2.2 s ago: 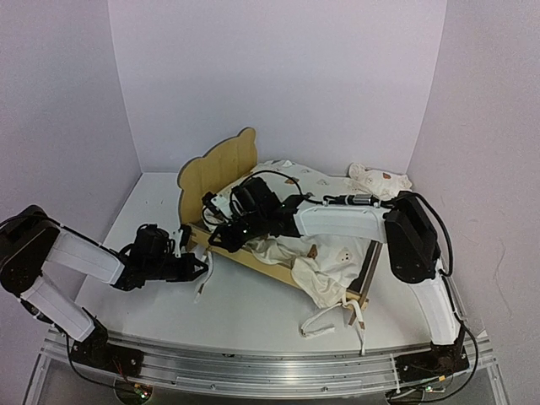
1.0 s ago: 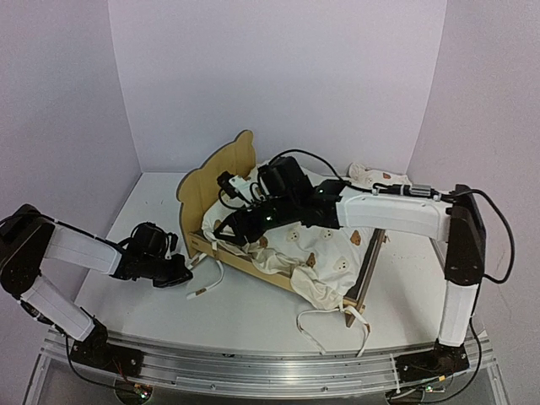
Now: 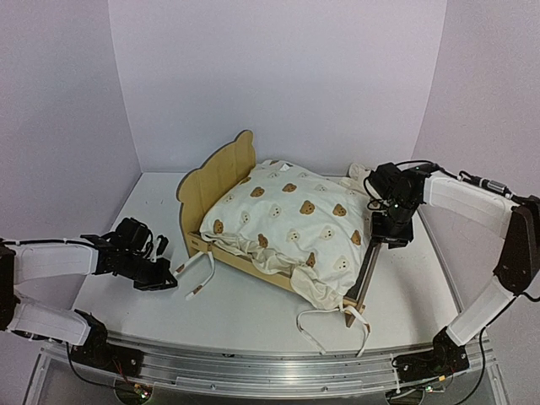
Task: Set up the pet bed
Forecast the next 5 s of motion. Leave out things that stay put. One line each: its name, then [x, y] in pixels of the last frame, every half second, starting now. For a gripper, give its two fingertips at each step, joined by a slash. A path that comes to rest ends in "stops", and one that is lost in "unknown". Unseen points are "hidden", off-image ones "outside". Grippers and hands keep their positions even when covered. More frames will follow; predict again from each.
wooden pet bed frame: [273, 228] [273, 228] [273, 228] [273, 226] [272, 224] [266, 218] stops
large bear-print cushion with ties: [289, 228] [289, 228] [289, 228] [290, 226] [289, 224] [282, 216] stops
robot's left gripper: [175, 284]/[175, 284] [178, 283]/[178, 283] [178, 285]/[178, 285] [179, 287]/[179, 287] [179, 293]/[179, 293] [179, 290]/[179, 290] [176, 292]/[176, 292] [175, 295]/[175, 295] [173, 295]/[173, 295] [176, 257]/[176, 257] [179, 236]/[179, 236]
robot's right gripper: [374, 244]/[389, 246] [380, 228]/[381, 228] [377, 211]/[381, 211] [380, 222]/[397, 224] [374, 228]/[377, 228] [367, 202]/[388, 202] [226, 291]/[225, 266] [201, 288]/[194, 265] [203, 285]/[200, 277] [203, 271]/[203, 271] [198, 231]/[198, 231]

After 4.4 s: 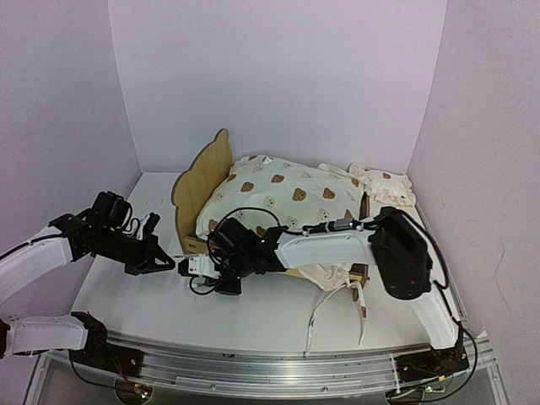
robot's left gripper: [173, 265]/[173, 265] [180, 243]/[180, 243] [164, 250]/[164, 250] [172, 288]/[172, 288] [187, 295]/[181, 312] [176, 259]/[175, 284] [186, 250]/[184, 276] [190, 260]/[188, 269] [180, 272]/[180, 272] [176, 285]/[176, 285] [177, 288]/[177, 288]
robot's right gripper: [208, 284]/[208, 284] [195, 234]/[195, 234] [200, 220]/[200, 220] [199, 249]/[199, 249] [199, 257]/[199, 256] [200, 264]/[200, 264] [196, 271]/[196, 271] [194, 273]/[194, 273] [205, 290]/[217, 278] [203, 326]/[200, 306] [210, 321]/[210, 321]

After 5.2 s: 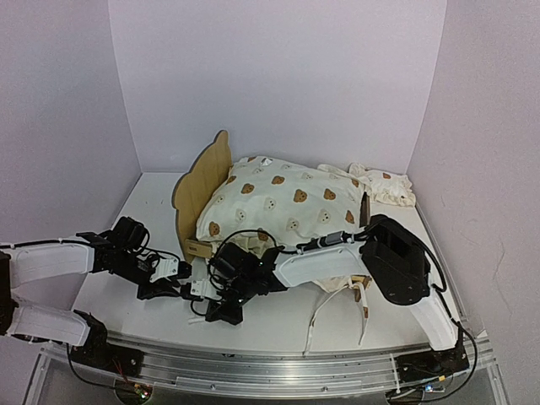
robot's left gripper: [179, 286]/[178, 294] [181, 275]/[181, 291] [191, 256]/[196, 265] [196, 245]/[200, 249] [195, 247]/[195, 247] [197, 250]/[197, 250] [197, 256]/[197, 256] [202, 260]/[202, 260] [210, 271]/[210, 271] [214, 275]/[214, 275] [216, 275]/[216, 275]
robot's right gripper: [208, 318]/[208, 318] [206, 278]/[207, 278] [204, 255]/[204, 255] [204, 257]/[204, 257] [211, 264]/[217, 263] [207, 258]/[215, 258] [211, 257]/[221, 257] [217, 271]/[218, 271] [206, 269]/[207, 268] [216, 281]/[226, 275] [221, 277]/[229, 271]

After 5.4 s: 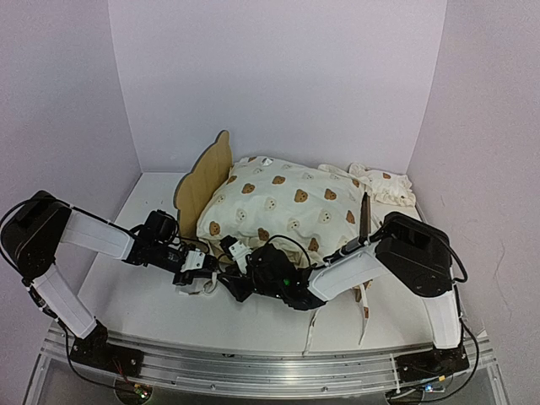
robot's left gripper: [217, 276]/[217, 276] [217, 276]/[216, 276] [200, 267]/[195, 286] [191, 283]/[188, 298] [181, 284]/[181, 284] [153, 279]/[153, 279] [137, 232]/[162, 247] [135, 232]/[162, 239] [143, 225]/[168, 233] [135, 218]/[161, 221] [135, 219]/[161, 221]
robot's right gripper: [218, 277]/[227, 270] [217, 274]/[218, 273] [222, 272]/[222, 272] [220, 272]/[221, 272] [221, 253]/[221, 253] [246, 193]/[247, 192] [245, 235]/[270, 210] [244, 229]/[269, 202] [248, 225]/[273, 196] [263, 230]/[286, 199] [270, 234]/[293, 203]

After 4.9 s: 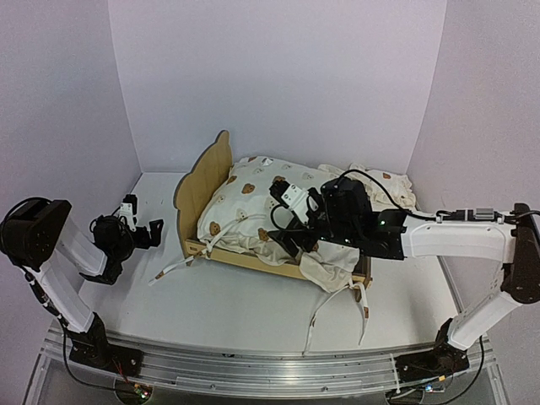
wooden pet bed frame: [267, 220] [267, 220] [267, 220] [265, 221] [263, 222] [253, 228] [247, 231] [248, 231] [255, 232] [252, 229] [249, 226]
large bear-print cushion with ties: [283, 218] [283, 218] [283, 218] [282, 218] [280, 219] [267, 228] [261, 232] [261, 233] [261, 236] [257, 231] [254, 227]
robot's left gripper: [135, 219]/[161, 221] [135, 219]/[161, 221] [135, 219]/[161, 221] [126, 179]/[153, 183] [151, 133]/[176, 140] [164, 144]/[187, 162] [178, 243]/[178, 270] [173, 262]/[174, 284] [174, 240]/[178, 258] [192, 207]/[196, 224] [186, 194]/[191, 210]
robot's right gripper: [270, 234]/[293, 203] [274, 234]/[298, 205] [289, 189]/[321, 176] [372, 200]/[392, 204] [360, 220]/[368, 223] [334, 257]/[353, 259] [368, 182]/[389, 188] [340, 214]/[353, 219] [339, 236]/[353, 240] [315, 269]/[331, 269] [298, 277]/[317, 278]

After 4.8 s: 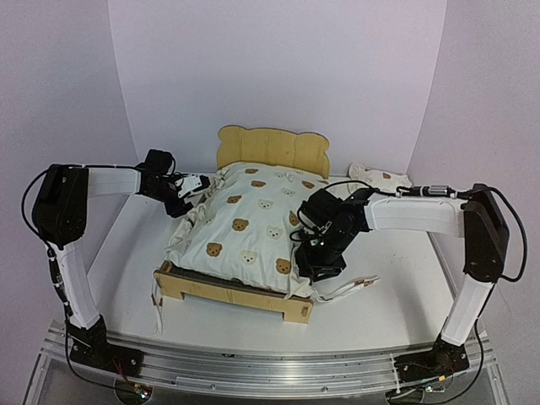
wooden pet bed frame: [250, 226] [249, 227] [249, 227] [249, 227] [255, 226] [270, 224] [285, 223] [289, 223] stops
large bear-print cushion with ties: [254, 227] [254, 227] [254, 227] [254, 227] [256, 227] [267, 227] [277, 228] stops
robot's left gripper: [191, 195]/[196, 212] [151, 169]/[161, 187] [133, 234]/[140, 262] [152, 260]/[156, 285] [156, 256]/[163, 276] [165, 230]/[171, 249] [183, 200]/[186, 219] [168, 181]/[177, 201] [161, 187]/[173, 205] [157, 209]/[170, 222] [177, 235]/[185, 252]
robot's right gripper: [296, 279]/[313, 280] [337, 217]/[356, 223] [332, 145]/[345, 147] [322, 156]/[327, 154] [323, 164]/[326, 162] [358, 190]/[363, 188] [367, 218]/[381, 216] [384, 226]/[407, 223] [373, 149]/[389, 148] [249, 248]/[264, 233] [230, 274]/[237, 266]

